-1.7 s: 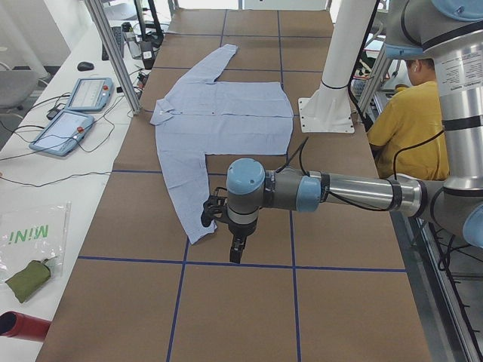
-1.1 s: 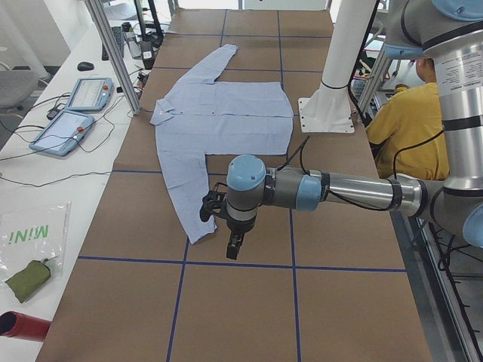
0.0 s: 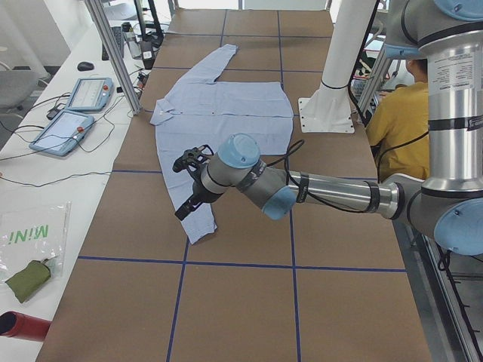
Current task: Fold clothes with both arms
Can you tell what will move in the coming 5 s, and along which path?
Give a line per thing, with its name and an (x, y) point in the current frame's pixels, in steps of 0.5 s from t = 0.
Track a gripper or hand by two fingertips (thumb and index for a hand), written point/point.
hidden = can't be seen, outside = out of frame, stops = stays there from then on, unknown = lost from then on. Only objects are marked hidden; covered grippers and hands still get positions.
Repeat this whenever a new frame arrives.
robot's right gripper: outside (234, 11)/(233, 6) (232, 37)/(233, 32) (233, 44)/(235, 39) (234, 47)/(236, 43) (235, 48)/(236, 45) (235, 47)/(235, 47) (232, 42)/(232, 42) (208, 33)/(208, 33) (192, 53)/(192, 53) (190, 86)/(190, 86)

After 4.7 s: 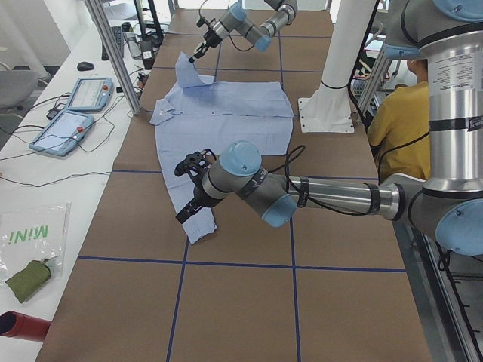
robot's left gripper: (181, 219)/(202, 202) (181, 219)/(202, 202) (181, 220)/(202, 202) (182, 221)/(202, 203) (181, 216)/(201, 198) (186, 217)/(205, 200) (196, 223)/(208, 203) (205, 226)/(209, 204) (204, 215)/(211, 195) (204, 200)/(211, 179) (204, 213)/(216, 195)
robot's right gripper: (189, 68)/(189, 68) (193, 95)/(193, 95) (201, 111)/(201, 110) (206, 115)/(207, 111) (196, 99)/(201, 88) (194, 56)/(197, 47) (210, 27)/(210, 19) (219, 12)/(218, 5) stops

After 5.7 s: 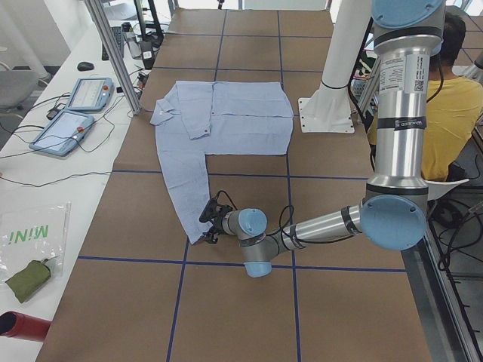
robot's left gripper: (205, 234)/(215, 215) (206, 239)/(211, 222) (204, 239)/(208, 225) (200, 235)/(204, 221) (201, 236)/(205, 222) (202, 237)/(206, 223) (202, 235)/(205, 226) (204, 232)/(204, 230) (206, 225)/(206, 225) (197, 193)/(197, 193) (189, 135)/(189, 135)

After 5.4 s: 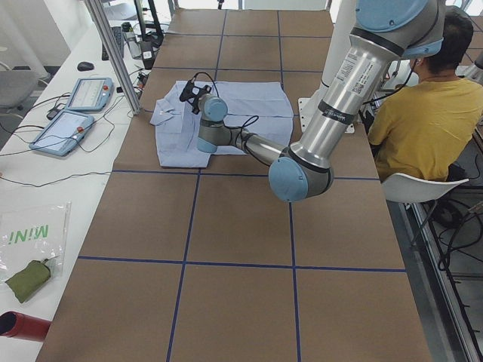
hand on the left: outside outside (392, 117)/(389, 113) (392, 121)/(390, 116) (393, 125)/(390, 120) stops
hand on the right: outside outside (395, 121)/(392, 116) (394, 127)/(392, 122) (394, 132)/(392, 127) stops
robot's left gripper: (198, 98)/(198, 98) (206, 82)/(206, 82) (210, 84)/(210, 83) (219, 85)/(219, 84) (223, 91)/(227, 79) (231, 96)/(238, 82) (245, 109)/(250, 94) (264, 135)/(265, 119) (275, 152)/(275, 137) (278, 154)/(278, 145) (278, 155)/(278, 149)
robot's right gripper: (220, 10)/(219, 3) (219, 10)/(219, 2) (219, 10)/(219, 2) (219, 10)/(219, 2) (219, 10)/(219, 4) (227, 28)/(228, 22) (252, 46)/(254, 40) (268, 55)/(269, 48) (271, 58)/(273, 51) stops

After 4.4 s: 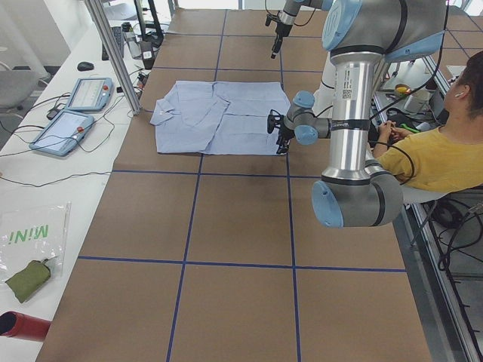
hand on the right: (394, 135)/(392, 130) (394, 135)/(392, 130) (394, 136)/(391, 131) (389, 136)/(385, 133) (384, 136)/(379, 134) stops
robot's left gripper: (278, 154)/(278, 144) (278, 155)/(278, 148) (279, 156)/(278, 150) (280, 156)/(280, 150) (281, 156)/(281, 151) (282, 152)/(282, 152) (282, 146)/(282, 146) (281, 143)/(281, 143) stops
robot's right gripper: (272, 58)/(273, 51) (273, 59)/(274, 52) (273, 59)/(274, 52) (273, 59)/(274, 52) (273, 59)/(274, 52) (273, 59)/(274, 52) (274, 62)/(275, 55) (273, 68)/(274, 62) (276, 73)/(277, 69) (277, 81)/(277, 77) (277, 83)/(277, 80)

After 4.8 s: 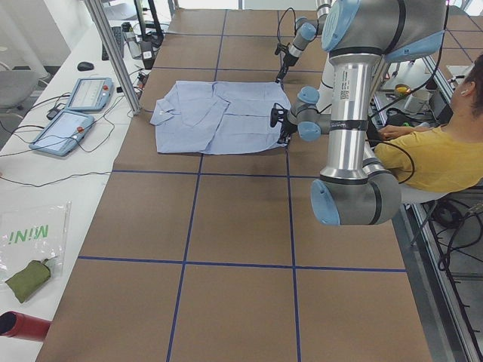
light blue long-sleeved shirt: (223, 118) (223, 118) (223, 118) (223, 118) (227, 111) (233, 105) (240, 103) (234, 106) (227, 109) (225, 110) (223, 111)
hand on the right: (384, 138)/(379, 136) (384, 139)/(378, 136) (383, 139)/(378, 137) (383, 140)/(378, 137) (384, 139)/(379, 136) (387, 138)/(382, 135) (391, 136)/(386, 133) (384, 139)/(379, 136) (383, 139)/(378, 136) (387, 134)/(382, 129) (392, 127)/(389, 120)
robot's left gripper: (279, 143)/(279, 143) (280, 143)/(280, 142) (280, 142)/(280, 142) (280, 142)/(280, 142) (281, 134)/(281, 134) (295, 112)/(295, 112) (295, 97)/(295, 97) (261, 96)/(261, 96) (225, 99)/(225, 99) (209, 115)/(209, 115) (199, 125)/(199, 125)
robot's right gripper: (277, 83)/(277, 79) (277, 83)/(278, 81) (278, 86)/(279, 83) (277, 84)/(277, 84) (278, 76)/(278, 76) (293, 52)/(293, 52) (287, 40)/(287, 40) (267, 36)/(267, 36) (239, 45)/(239, 45) (219, 54)/(219, 53) (210, 63)/(210, 63)

